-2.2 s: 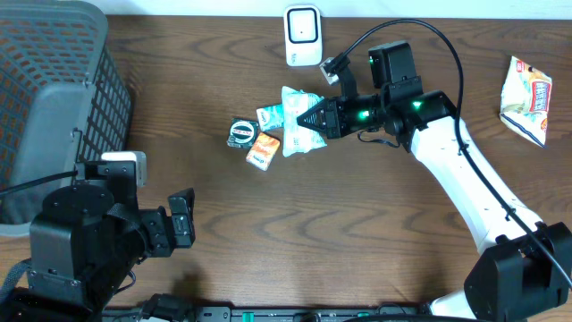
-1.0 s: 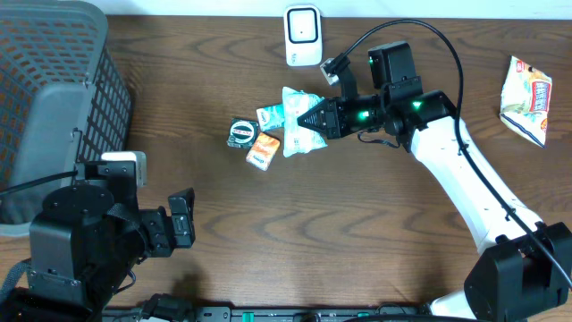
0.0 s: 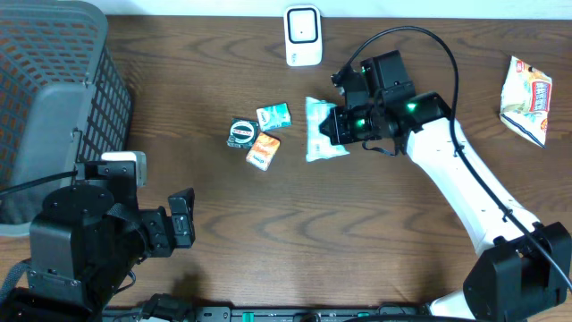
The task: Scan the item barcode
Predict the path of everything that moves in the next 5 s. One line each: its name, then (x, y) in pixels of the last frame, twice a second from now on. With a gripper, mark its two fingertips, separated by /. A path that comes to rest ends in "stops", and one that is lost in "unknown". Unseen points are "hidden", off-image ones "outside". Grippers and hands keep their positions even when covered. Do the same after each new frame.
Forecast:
light teal wipes pack: (325, 130) hidden hidden hidden (371, 150) (370, 150) (369, 150) (349, 107) (318, 36) (302, 14) (300, 17)
robot's right gripper: (325, 127)/(325, 127) (382, 114)/(382, 114) (378, 138)/(383, 136) (338, 155)/(354, 147) (369, 136)/(388, 133) (362, 145)/(380, 142) (370, 147)/(370, 147) (352, 103)/(353, 103) (321, 33)/(322, 33) (303, 11)/(304, 10) (306, 16)/(307, 16)

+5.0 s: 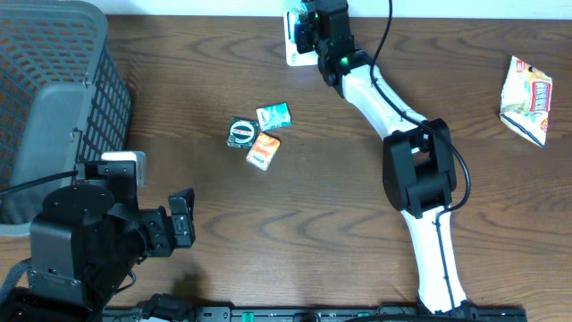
light teal wipes pack: (300, 17) (365, 22) (481, 92) hidden hidden hidden (487, 89) stops
robot's right gripper: (306, 16)/(307, 16) (376, 25)/(377, 25) (478, 71)/(504, 74) (440, 74)/(479, 82) (355, 74)/(379, 83) (274, 126)/(302, 120) (248, 145)/(277, 128) (255, 134)/(286, 115) (265, 127)/(275, 122) (267, 150)/(277, 145) (285, 169)/(291, 166)

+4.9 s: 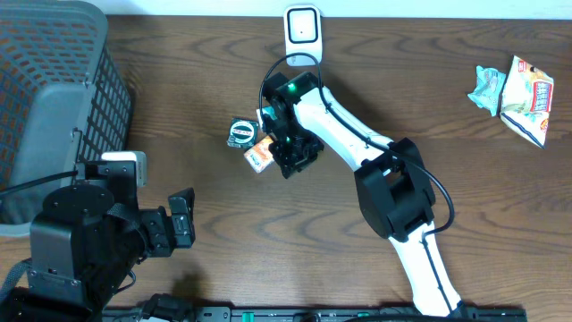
orange tissue pack: (262, 154) (262, 154) (263, 154) (263, 154) (264, 157) (266, 161) (267, 164) (268, 167) (268, 167) (268, 167) (259, 179)
robot's right gripper: (286, 175)/(295, 170) (261, 123)/(264, 121) (251, 108)/(259, 103) (261, 112)/(261, 112) (261, 136)/(261, 136) (288, 167)/(288, 167) (278, 138)/(278, 138) (299, 119)/(305, 116) (303, 130)/(304, 130) (276, 154)/(276, 154) (261, 175)/(261, 175)

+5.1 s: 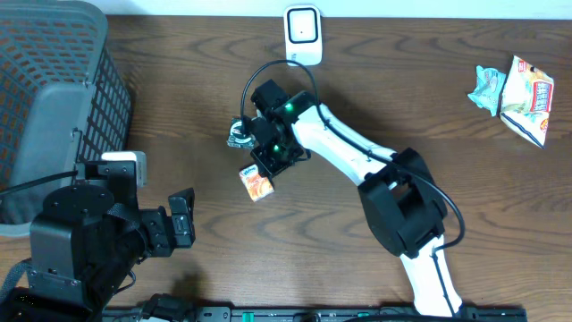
orange tissue pack: (256, 182) (256, 182) (256, 182) (256, 182) (256, 182) (256, 182) (256, 182) (256, 182) (264, 174) (287, 152) (317, 124)
robot's right gripper: (262, 172)/(264, 171) (257, 166)/(281, 150) (265, 149)/(298, 131) (263, 153)/(288, 138) (256, 172)/(277, 160) (249, 181)/(268, 170) (245, 186)/(265, 173) (251, 182)/(262, 175) (256, 180)/(256, 180) (289, 147)/(289, 147) (316, 124)/(316, 124)

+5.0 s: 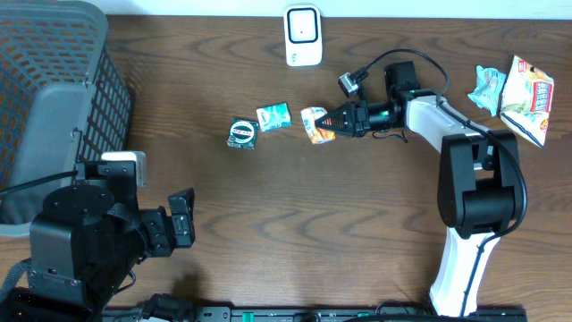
orange tissue pack: (317, 124) (334, 102) (342, 98) (349, 94) (353, 92) (343, 96) (334, 100) (330, 102) (328, 104) (328, 106) (329, 111)
robot's right gripper: (316, 124)/(316, 124) (333, 100)/(333, 100) (336, 97)/(336, 97) (349, 90)/(349, 90) (352, 89)/(352, 89) (336, 96)/(336, 96) (330, 99)/(330, 99) (327, 101)/(327, 101) (326, 101)/(326, 101) (325, 102)/(325, 102) (337, 114)/(337, 114)

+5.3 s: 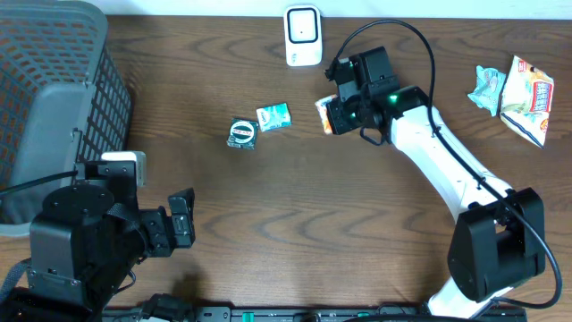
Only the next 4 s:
orange tissue pack: (330, 114) (326, 72) hidden hidden hidden hidden hidden hidden (470, 80)
robot's right gripper: (332, 110)/(332, 110) (327, 63)/(327, 63) (337, 18)/(337, 18) (320, 15)/(320, 15) (310, 12)/(310, 12) (306, 17)/(306, 17) (332, 11)/(332, 11) (460, 51)/(465, 49) (453, 67)/(487, 59)

